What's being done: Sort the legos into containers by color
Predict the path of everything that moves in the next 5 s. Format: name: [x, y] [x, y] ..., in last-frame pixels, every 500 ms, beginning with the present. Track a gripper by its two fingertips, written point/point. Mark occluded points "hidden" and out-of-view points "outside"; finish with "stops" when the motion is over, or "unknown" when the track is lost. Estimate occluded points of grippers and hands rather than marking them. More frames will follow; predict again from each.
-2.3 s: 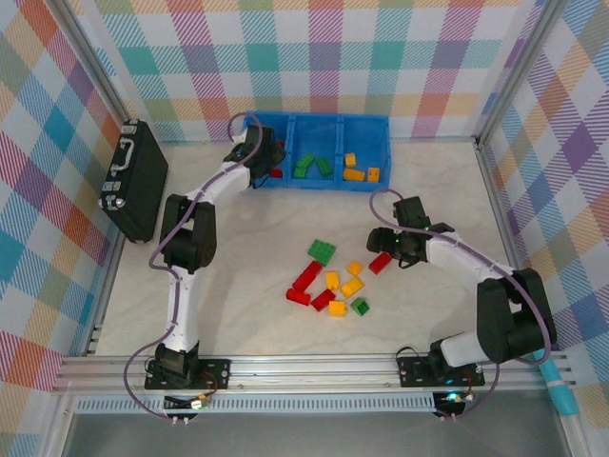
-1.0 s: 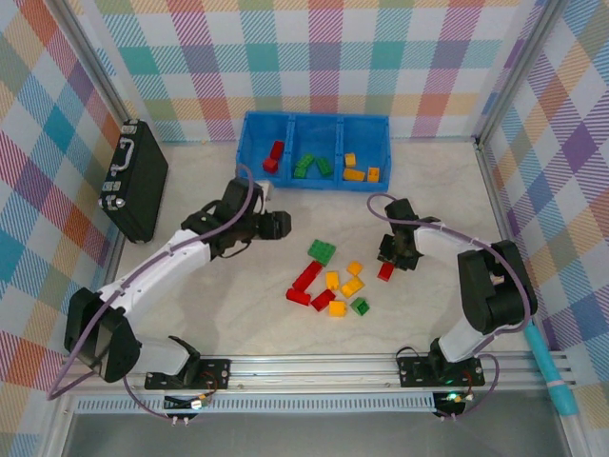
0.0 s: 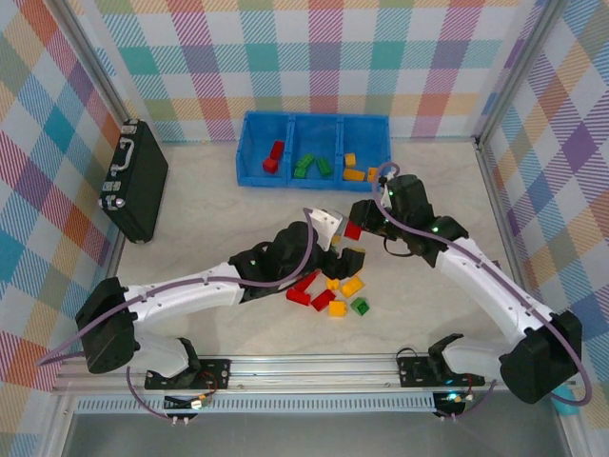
red lego brick: [354, 229] [350, 233] [346, 237] [344, 236] [328, 211] [307, 178] hidden hidden [272, 170] stops
robot's left gripper: [341, 238]/[363, 252] [344, 234]/[366, 246] [342, 230]/[364, 241] [351, 233]/[359, 237] [343, 226]/[351, 229] [298, 166]/[306, 168] [272, 134]/[279, 134] [258, 146]/[266, 144] [257, 153]/[272, 149] [230, 124]/[248, 118] [193, 166]/[215, 159]
robot's right gripper: [353, 212]/[362, 215] [352, 212]/[360, 215] [345, 220]/[352, 222] [345, 223]/[352, 225] [336, 215]/[352, 218] [344, 225]/[368, 230] [343, 253]/[368, 259] [340, 250]/[366, 255] [344, 254]/[368, 258] [349, 264]/[370, 267] [359, 267]/[370, 268]

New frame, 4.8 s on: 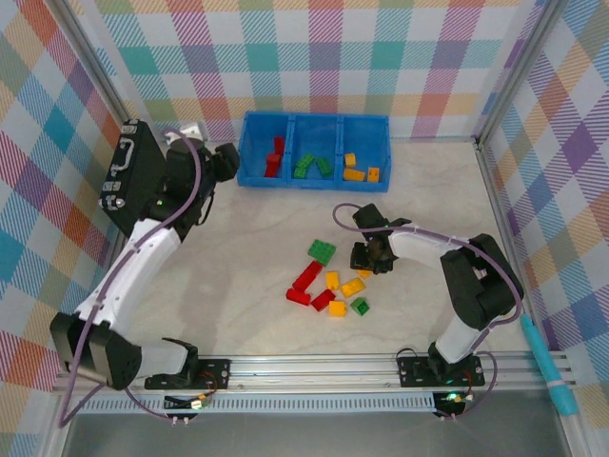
small yellow lego brick: [364, 271] [367, 279] [368, 279] [369, 280] [359, 250] hidden hidden [359, 167] stops
robot's left gripper: [208, 155]/[228, 148] [181, 168]/[204, 161] [175, 178]/[199, 170] [174, 180]/[198, 172] [187, 183]/[212, 178] [243, 215]/[263, 211] [316, 247]/[335, 245] [331, 261]/[349, 259] [322, 275]/[340, 275] [325, 282]/[337, 282] [327, 271]/[337, 271]
robot's right gripper: [356, 266]/[370, 268] [359, 267]/[370, 268] [356, 276]/[375, 277] [363, 278]/[374, 279] [355, 248]/[365, 248] [351, 167]/[360, 168] [352, 154]/[363, 154] [351, 155]/[368, 155] [354, 152]/[373, 152] [358, 157]/[378, 158] [369, 195]/[389, 198]

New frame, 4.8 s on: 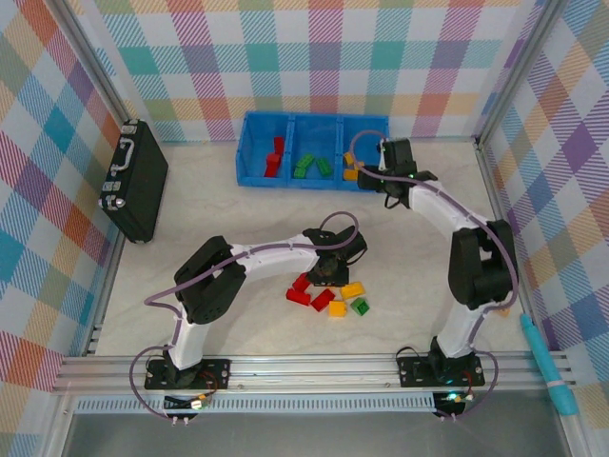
robot's left gripper: [327, 280]/[336, 281] [332, 211]/[342, 211] [350, 169]/[359, 169] [353, 162]/[364, 162] [348, 158]/[365, 159] [298, 134]/[321, 136] [229, 158]/[258, 160] [222, 169]/[251, 171] [222, 170]/[251, 172] stops
robot's right gripper: [364, 177]/[384, 178] [372, 232]/[392, 237] [364, 264]/[383, 270] [365, 278]/[384, 284] [363, 288]/[384, 295] [353, 283]/[378, 289] [345, 285]/[373, 295] [345, 287]/[371, 294] [347, 289]/[366, 293] [349, 288]/[360, 290] [328, 258]/[338, 259]

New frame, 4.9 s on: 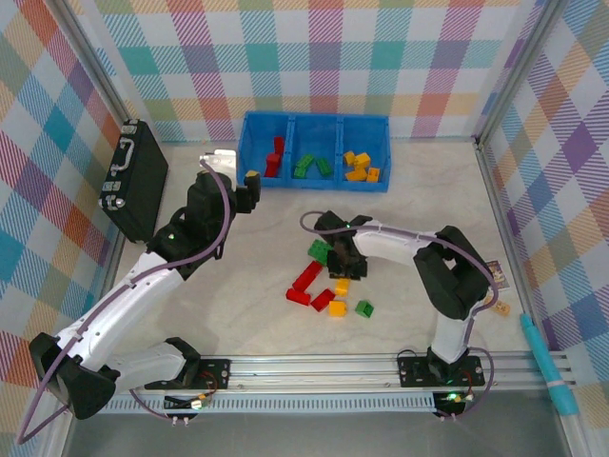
long yellow lego brick: [343, 285] hidden hidden hidden [360, 151] hidden hidden hidden [363, 150] stops
robot's left gripper: [218, 171]/[249, 173] [219, 172]/[249, 175] [259, 214]/[282, 215] [309, 279]/[331, 279] [328, 305]/[352, 309] [320, 309]/[344, 317] [324, 306]/[348, 313] [325, 303]/[347, 309] [331, 305]/[346, 308] [320, 234]/[334, 235] [310, 158]/[323, 157]
robot's right gripper: [338, 276]/[349, 277] [341, 179]/[352, 179] [352, 143]/[362, 142] [357, 142]/[369, 141] [351, 142]/[374, 140] [354, 141]/[380, 139] [357, 154]/[384, 152] [358, 157]/[385, 156] [363, 159]/[390, 158] [373, 214]/[399, 219] [368, 260]/[392, 270]

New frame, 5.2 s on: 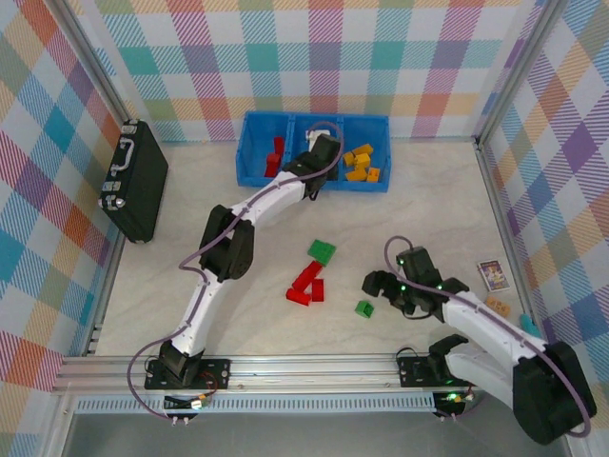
small green lego brick: [364, 308] [364, 309] [364, 309] [370, 314] [374, 317] hidden hidden hidden hidden hidden [304, 159]
red lego brick: [298, 297] [298, 297] [298, 297] [298, 297] [298, 297] [298, 297] [298, 297] [301, 298] [304, 298] [307, 299] [317, 304]
robot's left gripper: [313, 161]/[326, 161] [307, 152]/[327, 152] [303, 152]/[324, 153] [276, 134]/[301, 134] [232, 159]/[260, 157] [158, 221]/[189, 214] [194, 277]/[219, 268] [229, 288]/[250, 277] [267, 292]/[288, 282] [296, 293]/[317, 285] [304, 298]/[321, 291]
robot's right gripper: [366, 287]/[388, 298] [363, 309]/[387, 322] [361, 309]/[385, 321] [363, 313]/[384, 320] [368, 316]/[380, 319] [325, 219]/[335, 220] [296, 138]/[305, 136] [294, 153]/[307, 146] [293, 153]/[307, 144] [299, 148]/[314, 138] [307, 146]/[322, 136]

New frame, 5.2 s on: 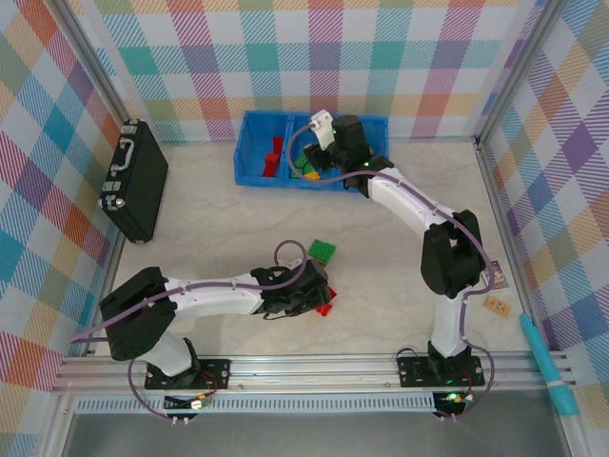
blue three-compartment bin: [312, 151] [312, 151] [312, 151] [312, 151] [312, 151] [312, 151] [313, 153] [313, 156] [307, 164] [302, 171] [297, 177]
red lego brick: [269, 169] [269, 169] [269, 169] [269, 169] [270, 169] [271, 169] [270, 174] [269, 179] [266, 191] [263, 203] [261, 213]
square yellow lego brick: [312, 175] [312, 175] [312, 175] [312, 175] [312, 175] [312, 175] [313, 177] [315, 179] [313, 185] [312, 192] [310, 197]
small green lego brick: [304, 159] [304, 159] [304, 159] [304, 159] [304, 159] [304, 159] [303, 161] [303, 164] [299, 170] [294, 177] [291, 182]
red lego brick: [321, 307] [309, 325] [302, 306] [294, 287] hidden hidden hidden hidden hidden hidden hidden
robot's left gripper: [306, 303]/[323, 296] [301, 312]/[320, 308] [300, 317]/[315, 316] [293, 314]/[303, 314] [257, 187]/[267, 184] [265, 153]/[273, 149] [263, 158]/[272, 154] [261, 180]/[274, 174] [257, 205]/[270, 200] [254, 216]/[268, 211] [257, 216]/[271, 211]
robot's right gripper: [308, 148]/[324, 137] [312, 147]/[328, 136] [315, 148]/[331, 137] [328, 155]/[346, 144] [336, 217]/[355, 214] [328, 244]/[351, 246] [326, 243]/[349, 249] [320, 204]/[345, 205] [325, 167]/[350, 167] [318, 171]/[340, 168] [323, 180]/[333, 178]

